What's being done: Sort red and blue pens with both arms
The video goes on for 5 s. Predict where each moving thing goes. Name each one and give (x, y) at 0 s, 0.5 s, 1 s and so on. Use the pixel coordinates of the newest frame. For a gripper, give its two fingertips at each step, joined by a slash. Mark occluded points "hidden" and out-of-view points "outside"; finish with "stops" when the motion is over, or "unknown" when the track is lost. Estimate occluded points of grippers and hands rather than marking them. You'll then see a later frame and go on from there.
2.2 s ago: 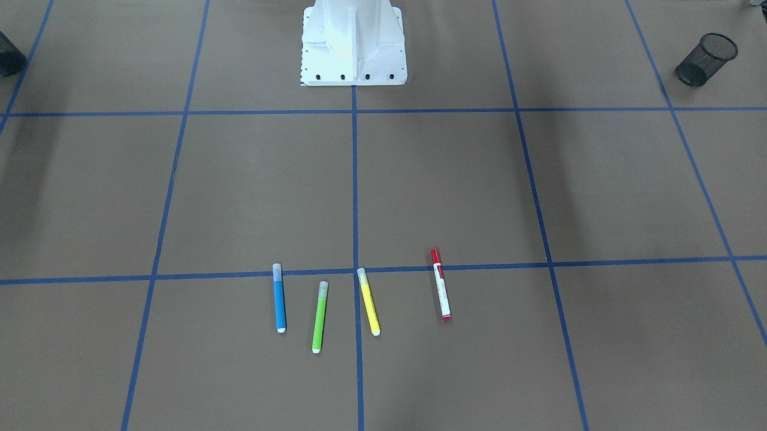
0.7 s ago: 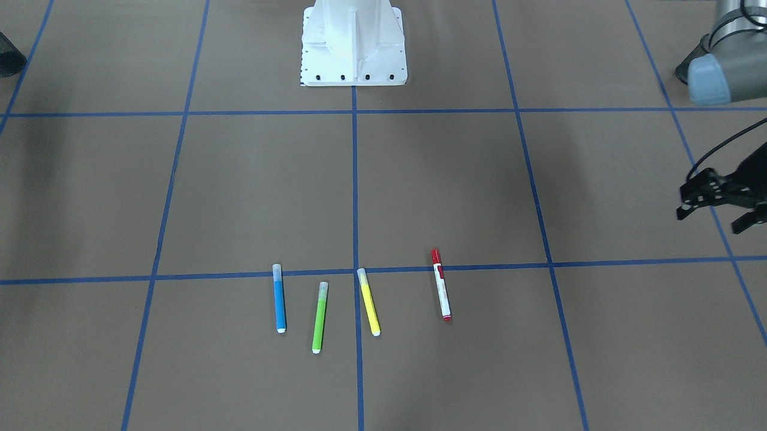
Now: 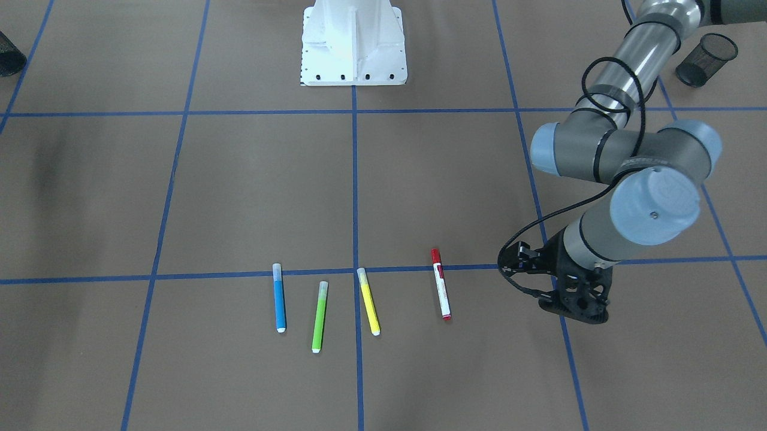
red and white marker: (441, 285) (441, 285) (441, 285) (441, 285) (440, 285) (437, 286) (435, 287) (443, 293) (479, 273) (518, 244) (546, 222)
robot's left gripper: (558, 282)/(512, 268) (500, 279)/(454, 271) (468, 271)/(425, 268) (455, 265)/(418, 264) (448, 263)/(419, 262) (444, 262)/(421, 261) (434, 261)/(426, 261) (441, 266)/(432, 266) (476, 248)/(468, 248) (512, 202)/(504, 202) (537, 184)/(529, 184)
robot's right gripper: outside (67, 246)/(13, 254) (103, 263)/(49, 273) (111, 265)/(56, 276) (112, 267)/(57, 277) (111, 267)/(56, 277) (110, 267)/(55, 277) (115, 271)/(60, 279) (187, 304)/(134, 310) (256, 301)/(207, 307) (290, 298)/(248, 302)

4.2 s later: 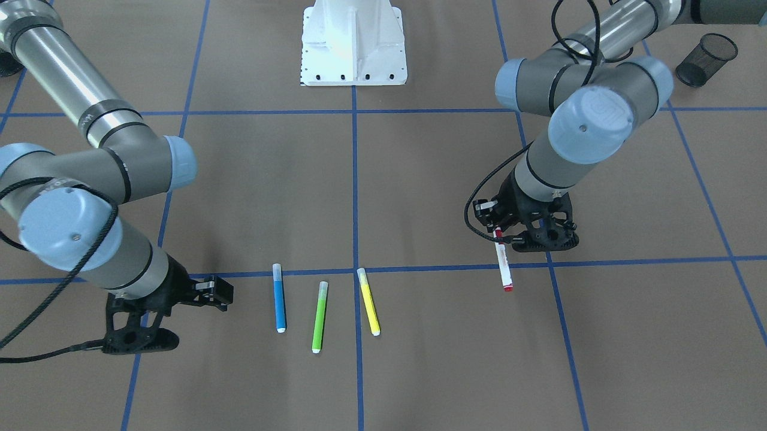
red and white marker: (502, 256) (530, 234) (559, 211) (580, 200) (596, 197) (612, 195) (651, 186) hidden hidden hidden (758, 31)
blue marker: (279, 298) (279, 298) (279, 298) (279, 298) (278, 298) (277, 297) (271, 294) (245, 294) (212, 296) (188, 290) (147, 289)
robot's left gripper: (498, 225)/(490, 225) (526, 190)/(517, 190) (552, 180)/(543, 180) (590, 160)/(581, 161) (608, 159)/(599, 159) (612, 160)/(603, 160) (643, 153)/(634, 153) (720, 126)/(711, 126) (766, 78)/(758, 80) (761, 34)/(756, 37) (744, 9)/(742, 13)
robot's right gripper: (223, 306)/(171, 311) (278, 298)/(231, 303) (293, 296)/(255, 300) (298, 289)/(264, 293) (294, 287)/(271, 290) (286, 285)/(278, 286) (278, 279)/(269, 280) (266, 278)/(257, 279) (228, 280)/(218, 281) (192, 271)/(182, 271) (183, 264)/(173, 265)

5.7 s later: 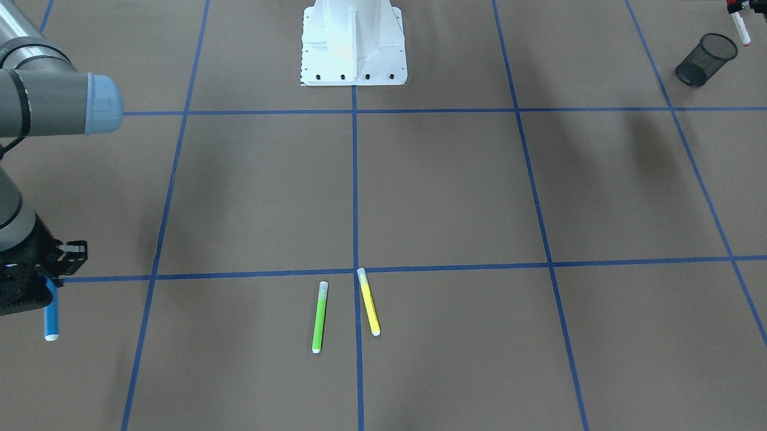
red and white marker: (738, 22) (734, 23) (730, 24) (728, 25) (719, 36) (707, 51) stops
robot's left gripper: outside/(724, 3) (720, 1)/(720, 5) (716, 1)/(716, 6) (715, 2)/(715, 7) (715, 4)/(715, 9) outside/(727, 18) (761, 15)/(763, 35) outside outside outside outside
robot's right gripper: (64, 282)/(51, 285) outside outside outside outside outside outside outside outside outside outside

